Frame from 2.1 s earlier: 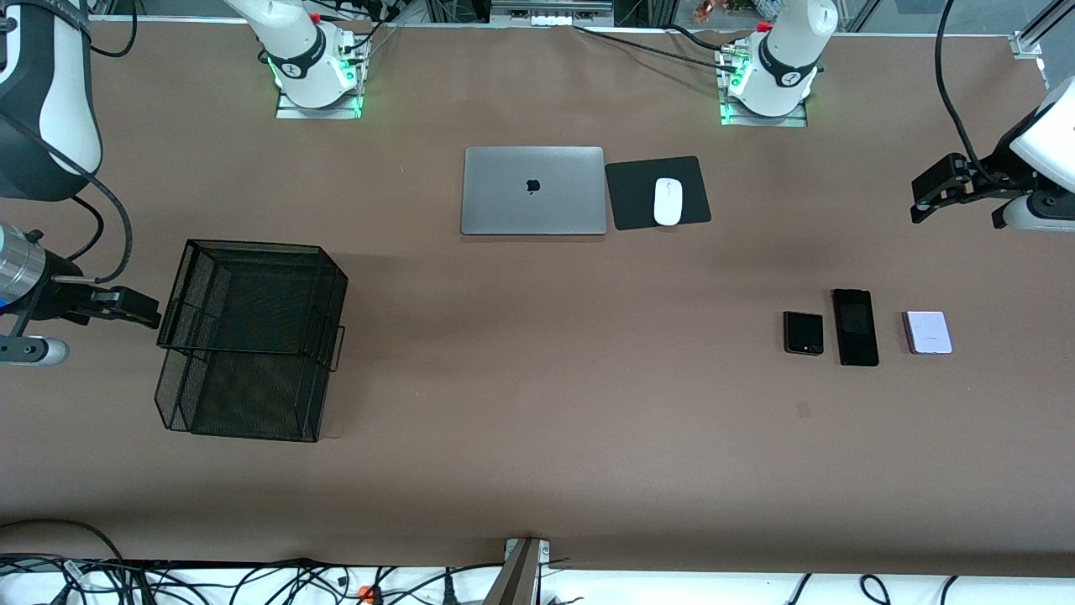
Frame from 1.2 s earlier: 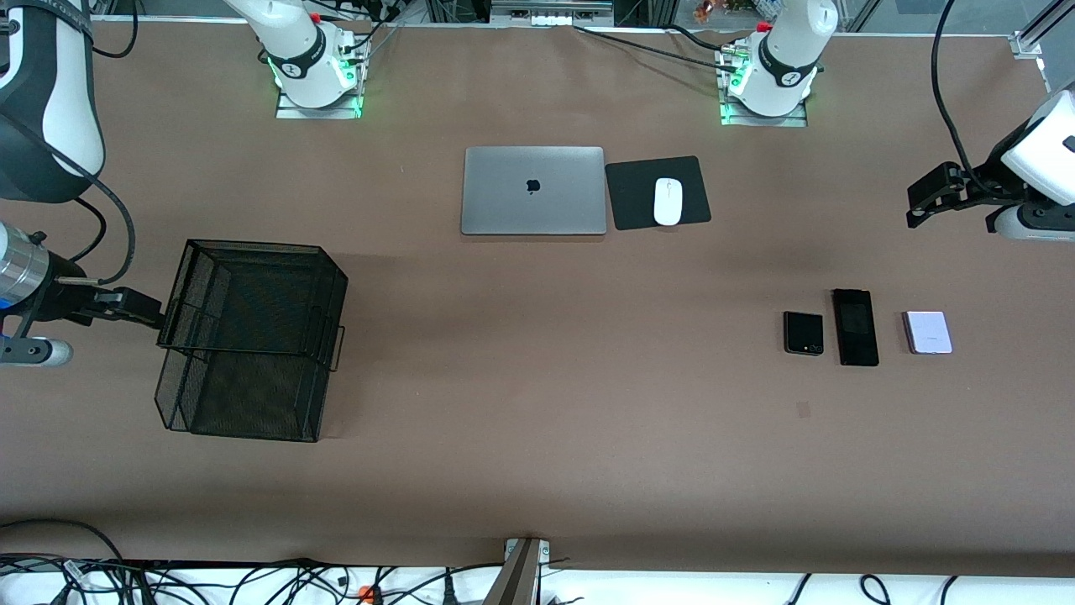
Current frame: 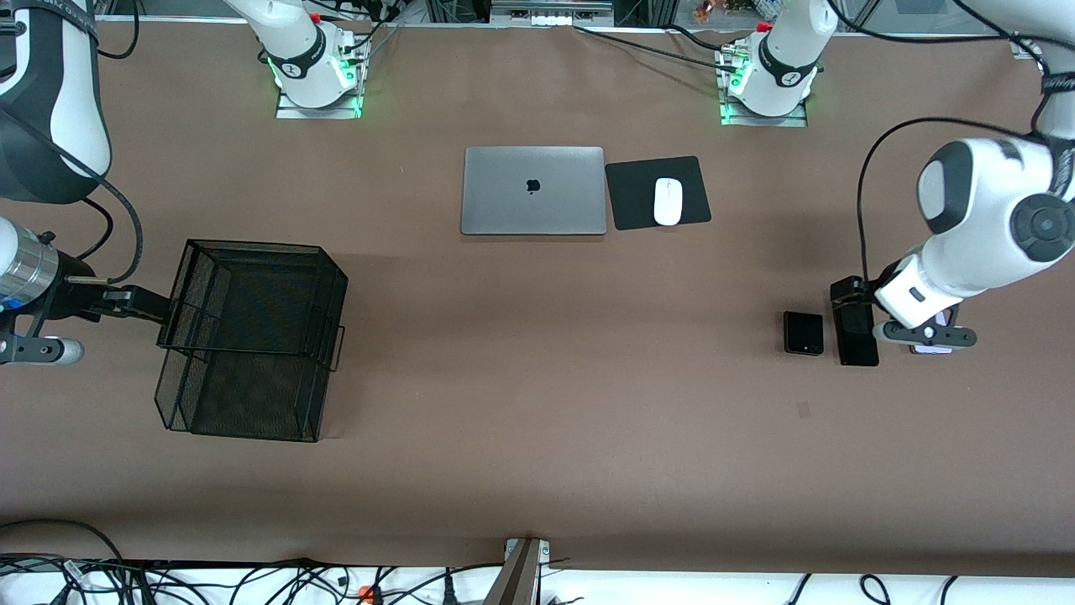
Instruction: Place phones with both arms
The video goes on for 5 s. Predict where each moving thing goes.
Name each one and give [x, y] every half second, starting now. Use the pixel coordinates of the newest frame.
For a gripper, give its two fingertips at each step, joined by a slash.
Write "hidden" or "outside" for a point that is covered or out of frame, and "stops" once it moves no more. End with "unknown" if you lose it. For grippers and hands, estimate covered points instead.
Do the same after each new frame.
small black folded phone: [803, 333] [803, 333] [803, 333] [803, 333] [803, 333] [789, 338] [764, 348] hidden hidden hidden [522, 334]
robot's left gripper: [835, 302]/[887, 307] [801, 331]/[846, 336] [785, 334]/[828, 340] [782, 332]/[824, 337] [786, 334]/[821, 338] [781, 337]/[818, 340] [705, 348]/[743, 347] [596, 338]/[633, 336] [526, 319]/[562, 321] [507, 327]/[543, 328] [498, 336]/[542, 333]

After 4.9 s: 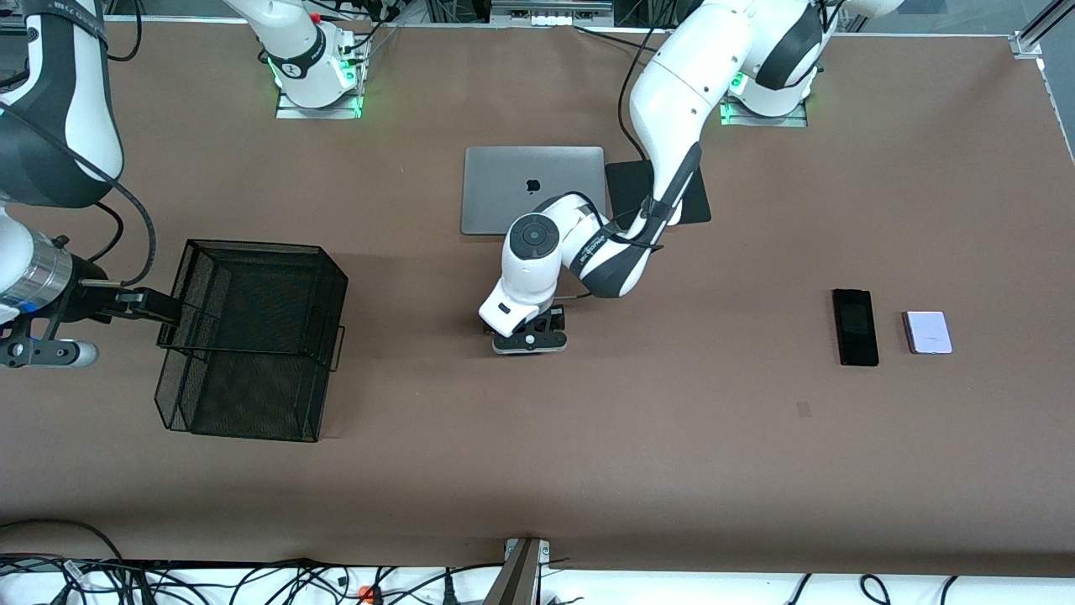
long black smartphone: [855, 328] [855, 328] [855, 328] [855, 328] [855, 328] [855, 328] [855, 328] [855, 328] [858, 328] [854, 328] [788, 334]
robot's left gripper: [499, 335]/[542, 333] [544, 339]/[590, 335] [652, 325]/[699, 329] [791, 328]/[841, 337] [829, 328]/[875, 333] [846, 327]/[891, 331] [841, 332]/[884, 335] [836, 335]/[878, 338] [841, 338]/[876, 339] [839, 339]/[873, 338] [830, 353]/[866, 351]
robot's right gripper: [114, 318]/[176, 321] [114, 318]/[176, 320] [188, 318]/[245, 320] [373, 330]/[426, 325] [474, 334]/[521, 327] [498, 329]/[541, 323] [505, 333]/[548, 325] [507, 332]/[549, 323] [503, 336]/[545, 326] [503, 334]/[545, 324] [496, 341]/[532, 334]

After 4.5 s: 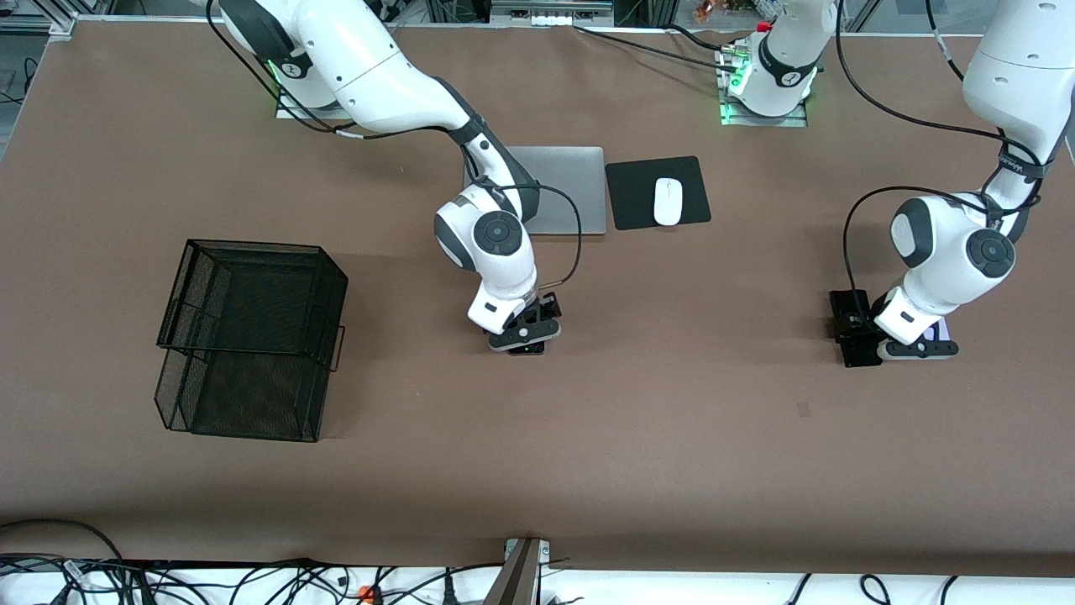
small black folded phone: [524, 334] hidden hidden hidden hidden [225, 308] [226, 308] [227, 308] hidden [227, 308] [227, 308]
long black smartphone: [855, 328] [789, 334] [722, 339] [659, 340] [600, 332] [540, 325] [531, 324] stops
robot's left gripper: [839, 339]/[873, 338] [831, 353]/[867, 350] [733, 358]/[769, 355] [618, 347]/[654, 342] [556, 333]/[593, 333] [518, 333]/[554, 333] [505, 329]/[544, 328] [509, 334]/[553, 330] [586, 332]/[633, 328] [714, 326]/[764, 331] [860, 327]/[915, 341]
robot's right gripper: [503, 334]/[545, 324] [497, 341]/[533, 333] [353, 371]/[398, 371] [194, 338]/[243, 338] [186, 307]/[231, 308] [207, 299]/[249, 301] [201, 302]/[250, 304] [182, 312]/[236, 314] [246, 314]/[298, 316] [422, 321]/[474, 322] [490, 334]/[537, 332]

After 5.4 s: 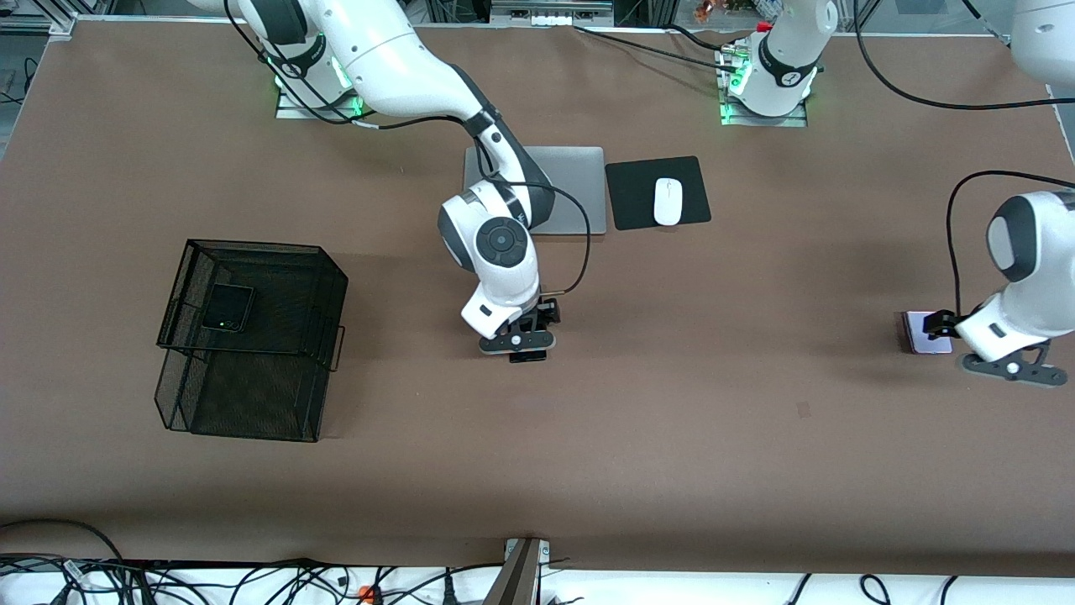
long black smartphone: [526, 323] [526, 323] [526, 323] [527, 323] [480, 324] [387, 328] [295, 331] [246, 324] [253, 308] [265, 301] [273, 302]
robot's left gripper: [933, 335]/[990, 344] [929, 327]/[980, 329] [918, 331]/[963, 330] [914, 335]/[956, 333] [911, 339]/[953, 338] [919, 338]/[960, 334] [916, 341]/[956, 335] [909, 348]/[948, 339] [908, 350]/[944, 338] stops
robot's right gripper: [498, 329]/[543, 326] [501, 331]/[544, 325] [502, 332]/[544, 325] [506, 333]/[547, 327] [509, 336]/[544, 331] [422, 359]/[465, 358] [261, 364]/[310, 364] [223, 331]/[267, 335] [237, 312]/[279, 315] [249, 303]/[289, 306] [250, 309]/[290, 313]

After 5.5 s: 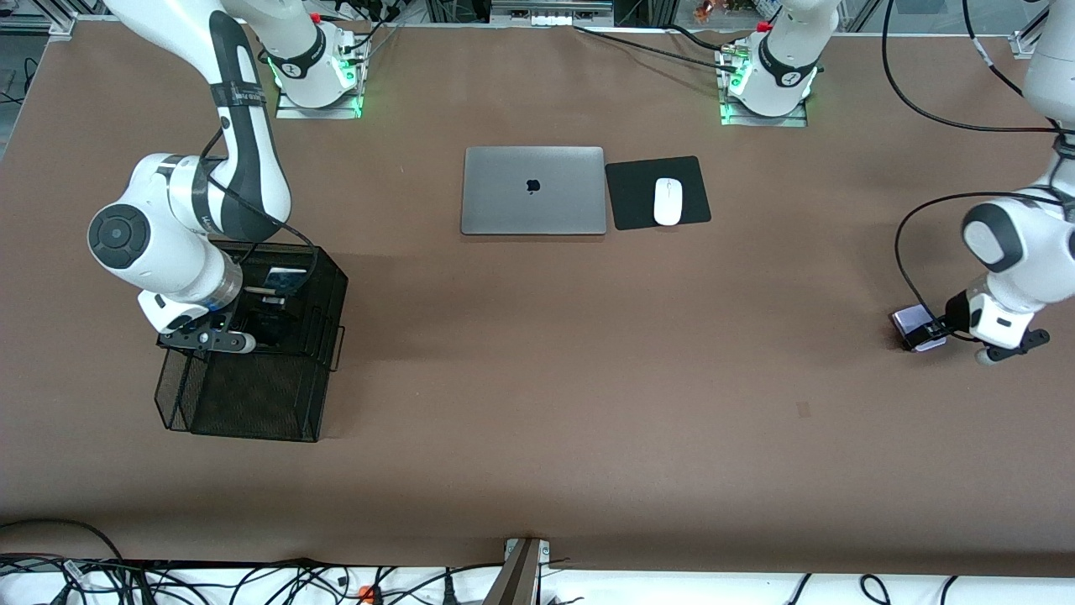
lilac folded phone: [919, 328] [887, 346] [745, 343] hidden hidden hidden [548, 329] stops
robot's left gripper: [907, 345]/[937, 334] [868, 365]/[902, 352] [723, 358]/[760, 350] [587, 334]/[624, 328] [539, 336]/[577, 331] [528, 345]/[570, 337] [607, 351]/[654, 340] [757, 354]/[813, 349] [905, 303]/[975, 302] [917, 225]/[991, 228] [934, 200]/[1012, 202]
robot's right gripper: [252, 312]/[293, 316] [241, 322]/[291, 326] [246, 321]/[299, 325] [287, 321]/[339, 325] [293, 323]/[346, 326] [300, 327]/[353, 330] [310, 328]/[362, 330] [402, 319]/[455, 324] [519, 319]/[567, 318] [522, 330]/[566, 324] [524, 331]/[568, 325]

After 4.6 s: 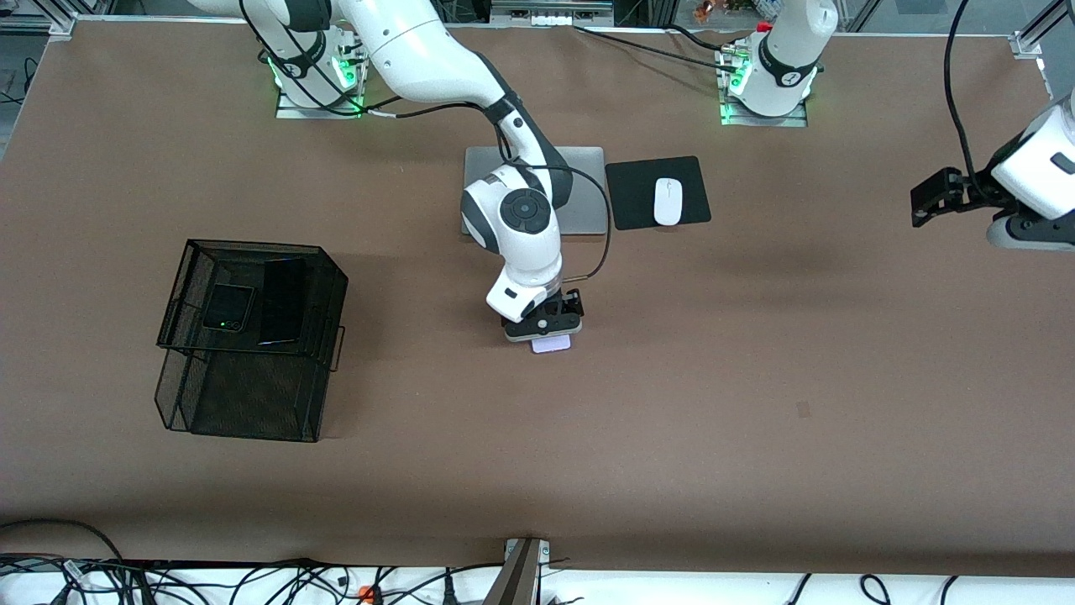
lilac folded phone: [548, 329] [548, 329] [548, 329] [548, 329] [549, 333] [445, 364] [317, 396] [243, 402] [246, 388] [248, 381] [252, 376]
robot's left gripper: [916, 219]/[992, 222] [937, 198]/[1015, 199] [935, 191]/[1012, 193] stops
robot's right gripper: [522, 330]/[566, 324] [524, 332]/[568, 325] [526, 331]/[569, 324] [530, 331]/[572, 323] [532, 334]/[568, 327] [453, 354]/[498, 354] [271, 396]/[322, 393] [226, 390]/[271, 390] [226, 370]/[266, 374] [229, 369]/[272, 374] [210, 379]/[260, 381]

